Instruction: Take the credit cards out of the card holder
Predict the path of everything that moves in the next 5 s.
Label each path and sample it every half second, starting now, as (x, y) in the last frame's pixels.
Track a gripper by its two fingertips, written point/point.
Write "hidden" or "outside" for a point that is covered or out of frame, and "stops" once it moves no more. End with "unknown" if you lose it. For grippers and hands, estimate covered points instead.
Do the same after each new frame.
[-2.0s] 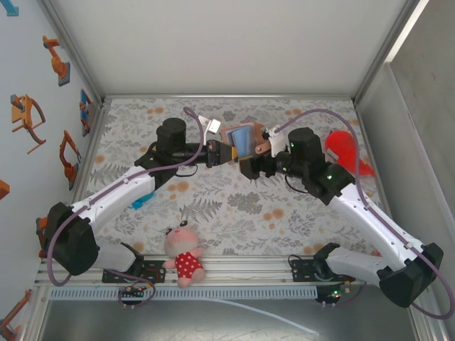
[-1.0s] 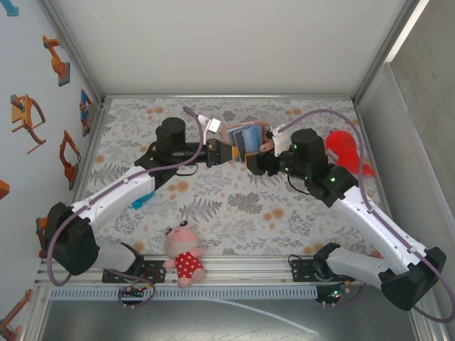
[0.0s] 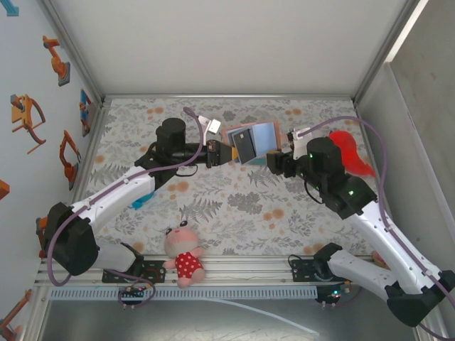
pink card holder with blue sleeves: (251, 142) (250, 146) (249, 153) (251, 158) (253, 158) (256, 157) (259, 159) (254, 173) (244, 185) (248, 193) (259, 195)
black credit card: (244, 146) (242, 149) (241, 157) (243, 161) (245, 162) (247, 160) (248, 160) (243, 174) (234, 186) (240, 193) (253, 195)
robot's left gripper: (239, 153)/(239, 154) (236, 156)/(237, 156) (236, 164)/(236, 165) (238, 168)/(238, 168) (239, 168)/(239, 169) (240, 167)/(240, 167) (225, 161)/(234, 167) (204, 158)/(225, 166) (197, 160)/(220, 166) (195, 163)/(219, 167) (202, 169)/(225, 174)
robot's right gripper: (270, 152)/(290, 146) (292, 152)/(309, 150) (281, 153)/(293, 152) (270, 158)/(293, 155) (262, 165)/(285, 163) (263, 161)/(264, 161) (269, 164)/(269, 164) (257, 177)/(258, 177) (247, 185)/(248, 185) (254, 195)/(255, 195) (263, 193)/(271, 197)

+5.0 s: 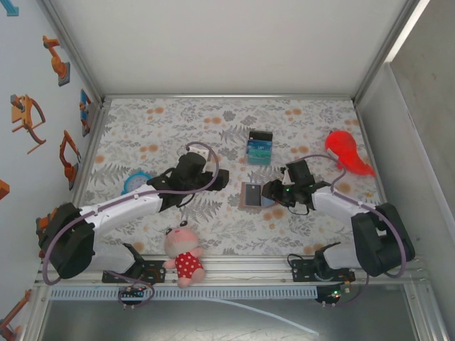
pink card holder with blue sleeves: (259, 195) (254, 194) (250, 193) (246, 193) (240, 191) stops
black credit card: (253, 195) (248, 194) (242, 194) (237, 194) (231, 192) stops
robot's left gripper: (201, 168)/(225, 174) (211, 175)/(234, 184) (210, 175)/(234, 184) (204, 176)/(227, 183) (203, 182)/(225, 190) stops
robot's right gripper: (263, 193)/(271, 197) (274, 192)/(281, 195) (268, 193)/(268, 193) (258, 193)/(258, 193) (253, 191)/(253, 191) (256, 192)/(263, 196) (273, 188)/(278, 190) (254, 188)/(258, 190) (244, 189)/(247, 190) (240, 192)/(243, 193) (237, 191)/(239, 192)

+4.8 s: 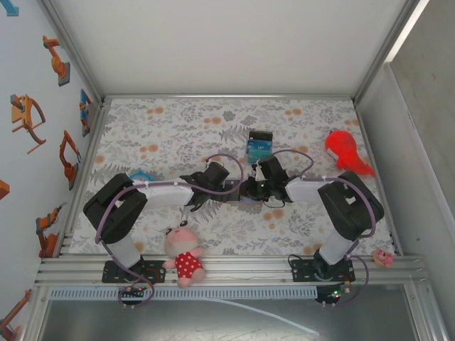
black credit card: (232, 190) (232, 190) (233, 190) (237, 190) (240, 191) (241, 191) (241, 191) (242, 190) (243, 189) (248, 183) (260, 166)
robot's left gripper: (203, 182)/(225, 190) (203, 182)/(225, 190) (203, 182)/(225, 190) (203, 182)/(225, 190) (204, 180)/(225, 189) (210, 177)/(231, 187) (212, 179)/(233, 189) (212, 179)/(233, 189) (213, 179)/(234, 189) (212, 179)/(233, 189) (212, 174)/(233, 183)
robot's right gripper: (238, 192)/(241, 193) (238, 192)/(238, 192) (240, 191)/(240, 191) (244, 190)/(244, 190) (247, 192)/(247, 192) (248, 193)/(248, 193) (249, 190)/(249, 190) (245, 188)/(247, 189) (243, 189)/(245, 190) (249, 186)/(249, 186) (262, 164)/(262, 164)

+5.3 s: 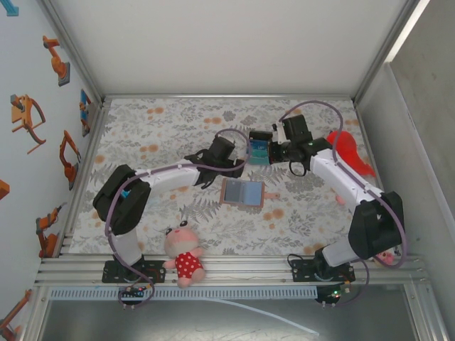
black credit card: (270, 153) (277, 147) (276, 145) (274, 139) (269, 129) (266, 127) (262, 130) (262, 133) (261, 135) stops
robot's left gripper: (217, 158)/(239, 166) (228, 154)/(248, 162) (226, 153)/(246, 161) (222, 151)/(242, 158) (220, 144)/(240, 151) (210, 145)/(232, 151) (204, 138)/(227, 144) (202, 137)/(225, 142) (200, 133)/(224, 138) (200, 133)/(223, 139) (188, 137)/(213, 140)
robot's right gripper: (272, 152)/(272, 152) (281, 147)/(281, 147) (279, 144)/(279, 144) (275, 141)/(275, 141) (273, 129)/(273, 129) (269, 126)/(269, 126) (266, 128)/(266, 128) (265, 134)/(265, 134) (262, 141)/(262, 141) (263, 140)/(265, 138) (267, 127)/(272, 124)

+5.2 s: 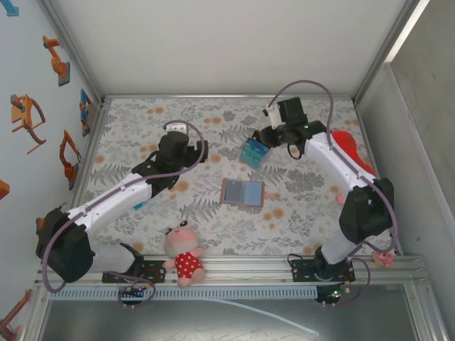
pink card holder with blue sleeves: (242, 193) (242, 193) (242, 193) (242, 193) (241, 194) (242, 199) (243, 202) (248, 199) stops
black credit card: (232, 191) (232, 191) (232, 191) (232, 191) (232, 193) (232, 198) (233, 201) (238, 197) stops
robot's left gripper: (176, 142)/(201, 143) (152, 155)/(178, 149) (142, 166)/(168, 157) (143, 166)/(169, 158) (145, 165)/(170, 157) (147, 165)/(172, 157) (153, 164)/(179, 158) (154, 163)/(180, 158) (159, 160)/(186, 157) (166, 161)/(192, 160) (168, 161)/(195, 160)
robot's right gripper: (264, 136)/(272, 133) (241, 173)/(251, 171) (228, 190)/(238, 187) (223, 194)/(234, 191) (226, 194)/(232, 192) (228, 199)/(229, 199) (232, 201)/(236, 199) (238, 196)/(244, 194) (253, 195)/(260, 194) (269, 196)/(275, 195) (263, 186)/(269, 186)

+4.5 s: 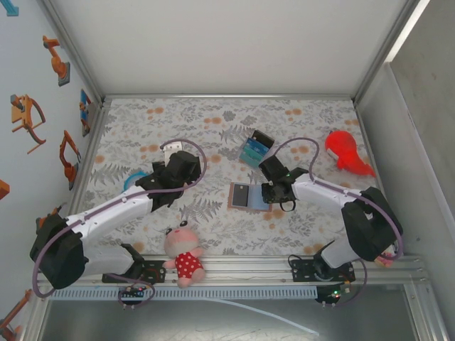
pink card holder with blue sleeves: (250, 197) (250, 197) (250, 197) (247, 199) (244, 202) stops
black credit card: (240, 195) (240, 195) (240, 195) (237, 198) (234, 202) (234, 204) (235, 204) (235, 204) (233, 202) (236, 202) (240, 201)
robot's left gripper: (165, 161)/(192, 159) (168, 161)/(195, 160) (171, 161)/(197, 160) (177, 167)/(203, 166) (188, 178)/(213, 181) (201, 190)/(224, 197) (205, 195)/(227, 204) (205, 194)/(227, 203) stops
robot's right gripper: (268, 196)/(274, 196) (265, 187)/(271, 187) (243, 192)/(250, 192) (239, 195)/(244, 195) (238, 201)/(242, 201) (240, 201)/(243, 202) (240, 201)/(242, 202) (241, 201)/(242, 202) (238, 198)/(239, 198) (242, 198)/(242, 198) (246, 198)/(246, 198)

